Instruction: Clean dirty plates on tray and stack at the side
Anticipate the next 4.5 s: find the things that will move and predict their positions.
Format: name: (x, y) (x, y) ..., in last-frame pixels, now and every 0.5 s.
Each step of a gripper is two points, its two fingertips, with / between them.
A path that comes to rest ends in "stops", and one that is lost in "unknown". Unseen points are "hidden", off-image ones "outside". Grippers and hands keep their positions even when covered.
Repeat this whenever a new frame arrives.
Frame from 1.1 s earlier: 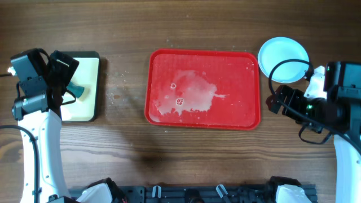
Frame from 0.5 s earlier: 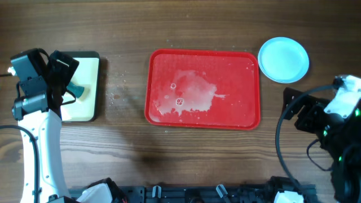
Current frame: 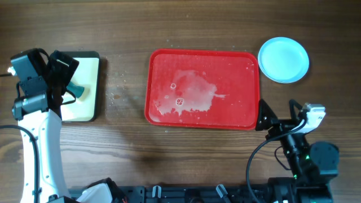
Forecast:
robot's left gripper: (54, 83)/(68, 58) (54, 83)/(68, 58) (54, 84)/(68, 58) (54, 84)/(68, 58) (68, 106)/(84, 82) (102, 106)/(130, 104) (101, 102)/(132, 107) (88, 109)/(117, 105) (89, 108)/(120, 106) (89, 108)/(120, 106)

